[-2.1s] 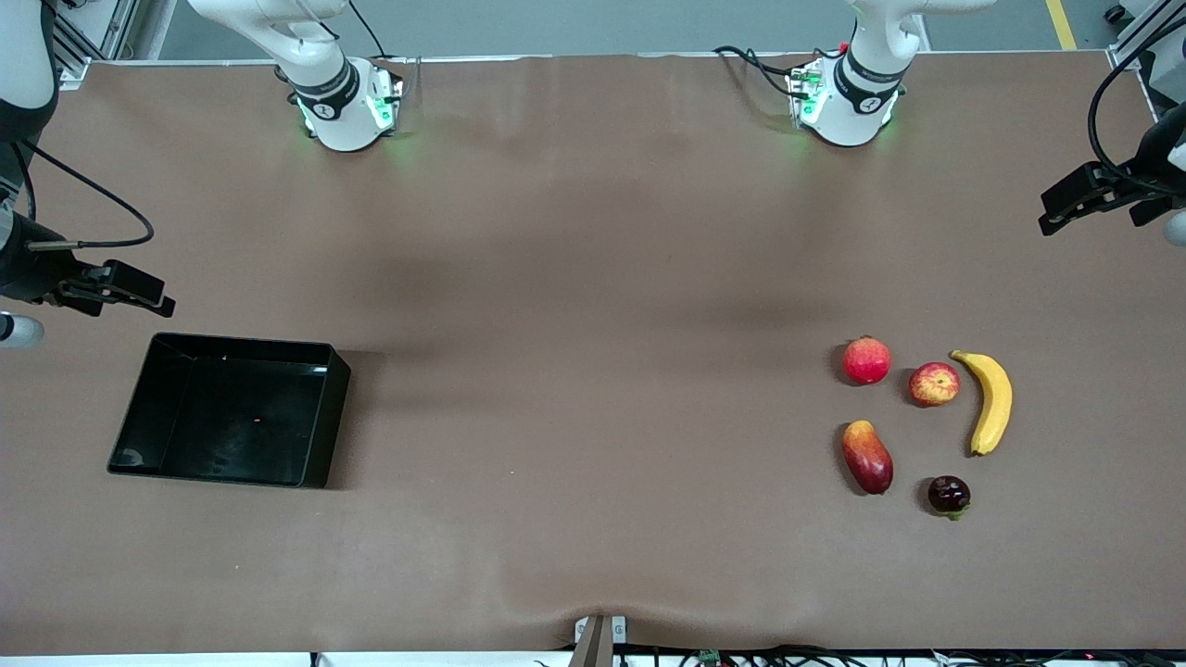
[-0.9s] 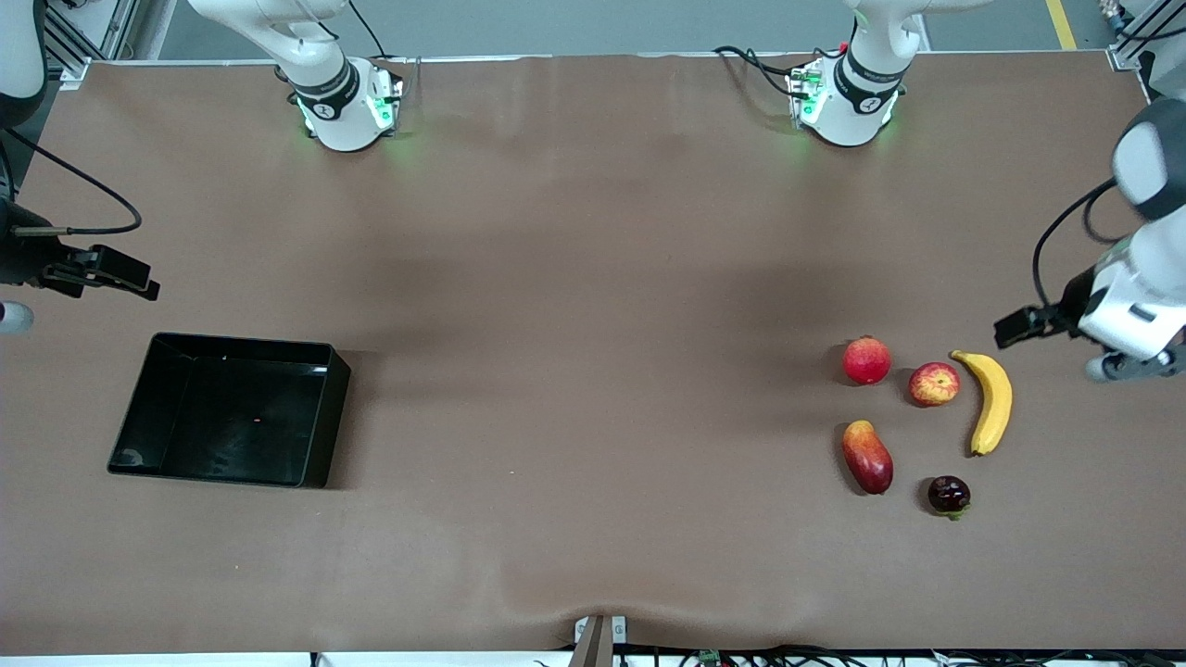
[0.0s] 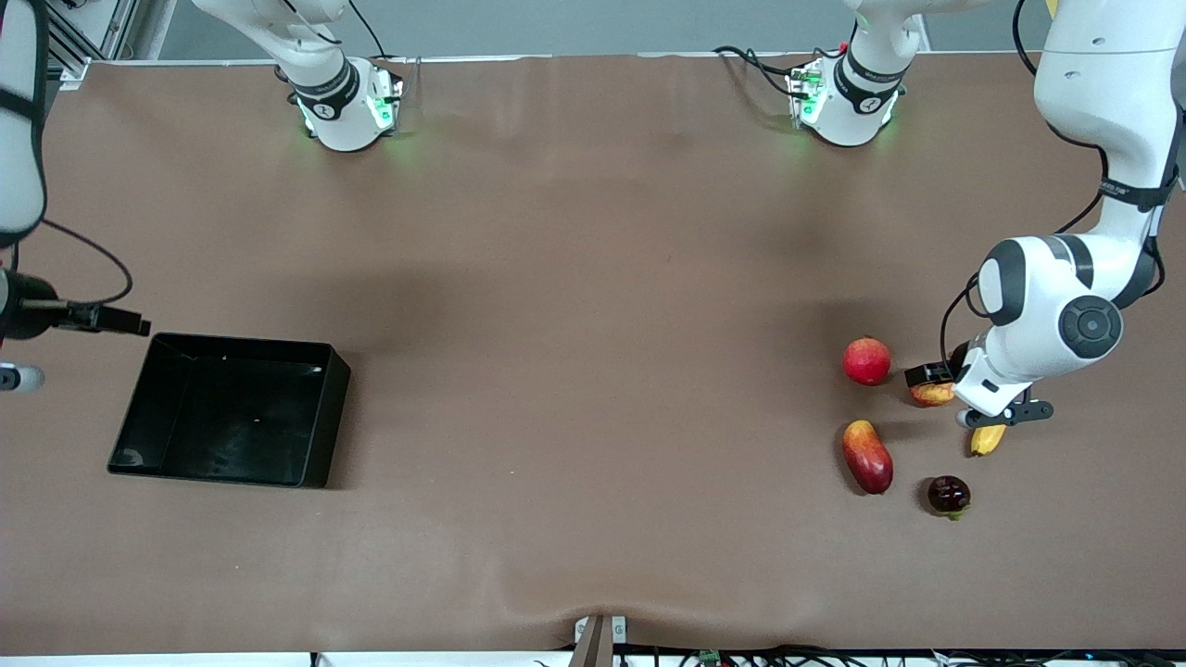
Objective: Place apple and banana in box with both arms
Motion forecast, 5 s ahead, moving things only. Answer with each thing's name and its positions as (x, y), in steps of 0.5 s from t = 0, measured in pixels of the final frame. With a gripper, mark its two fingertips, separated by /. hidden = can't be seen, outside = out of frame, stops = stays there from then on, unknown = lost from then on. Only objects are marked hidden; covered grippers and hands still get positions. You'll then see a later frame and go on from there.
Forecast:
black box: (230, 409) (230, 409) (230, 409) (230, 409) (230, 411) (273, 398) (365, 377) (482, 356) (583, 339) (647, 342) (666, 348)
red-yellow apple: (934, 384) (934, 384) (939, 388) (959, 376) (937, 360) (932, 357) (923, 352) (898, 340) (848, 338) (778, 342) (737, 345)
robot's left gripper: (914, 382)/(963, 375) (907, 381)/(949, 375) (915, 386)/(953, 380) (938, 367)/(982, 362) (900, 352)/(946, 344) (903, 346)/(951, 335) (910, 355)/(958, 344) (885, 334)/(932, 320) (822, 330)/(867, 311) (752, 342)/(792, 323) (723, 339)/(759, 321)
robot's right gripper: (84, 324)/(145, 329) (72, 368)/(127, 372) (102, 402)/(152, 406) (139, 401)/(178, 404) (159, 405)/(164, 405) (163, 405)/(164, 405) (300, 403)/(301, 402) (392, 381)/(394, 381) (489, 354)/(490, 354) (564, 333)/(565, 333) (578, 342)/(588, 343)

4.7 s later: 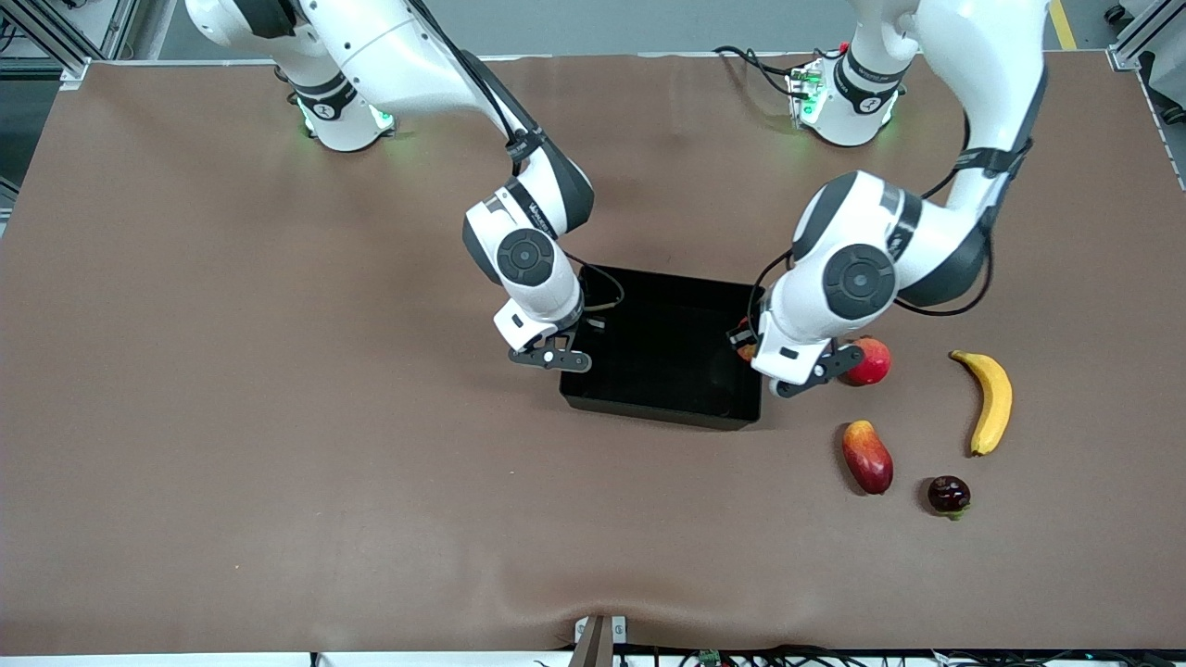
red-yellow apple: (754, 343) (728, 346) (720, 345) (713, 345) (713, 345) (713, 345) (713, 345) (713, 345) (713, 345) (713, 349) (713, 356)
yellow banana: (990, 398) (990, 398) (990, 398) (990, 398) (990, 398) (973, 395) (889, 378) (806, 361) (726, 351) (665, 361) (648, 363)
robot's left gripper: (735, 340)/(774, 322) (708, 341)/(743, 322) (691, 348)/(723, 331) (747, 357)/(796, 330) (958, 373)/(1011, 358) (990, 386)/(1039, 384) (999, 385)/(1023, 386) (904, 347)/(932, 347) (713, 330)/(736, 322) (659, 342)/(679, 331) (638, 346)/(657, 336)
robot's right gripper: (575, 336)/(576, 336) (575, 339)/(597, 341) (554, 338)/(604, 343) (441, 362)/(496, 366) (283, 363)/(337, 364) (149, 291)/(212, 292) (65, 246)/(136, 251) (59, 249)/(131, 254) (62, 234)/(134, 239) (47, 231)/(118, 239) (20, 227)/(92, 238)

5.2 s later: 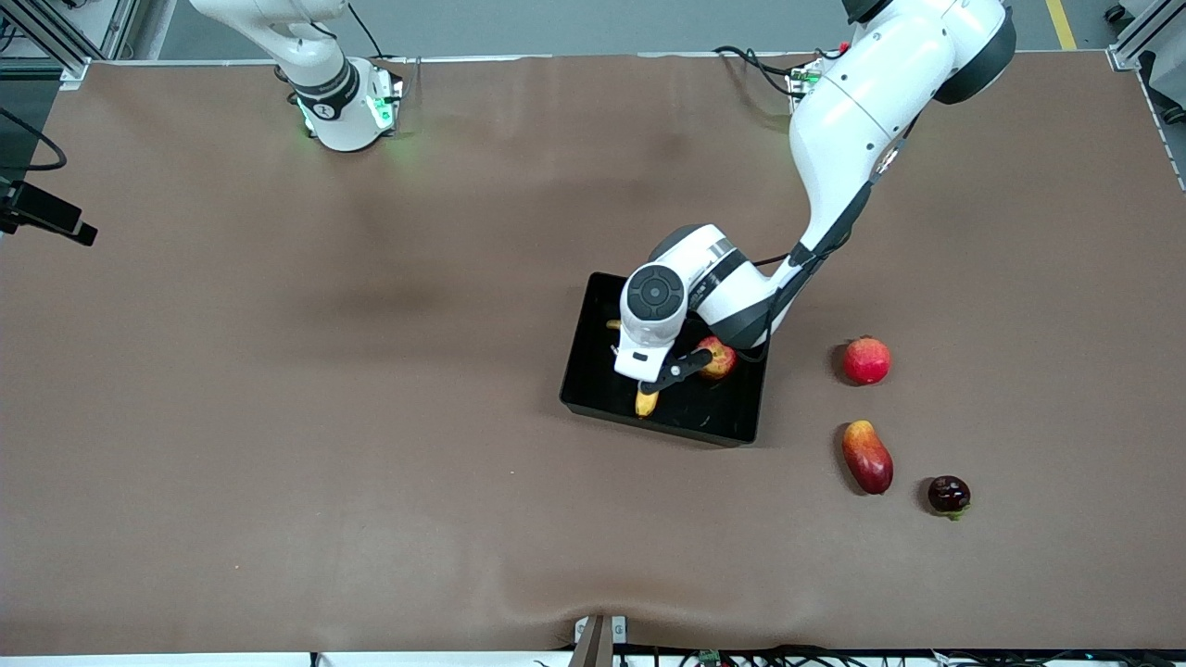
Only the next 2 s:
robot's left gripper: (635, 352)/(661, 338) (702, 398)/(751, 369) (884, 386)/(949, 359) (961, 315)/(1036, 300) (971, 219)/(1048, 213)

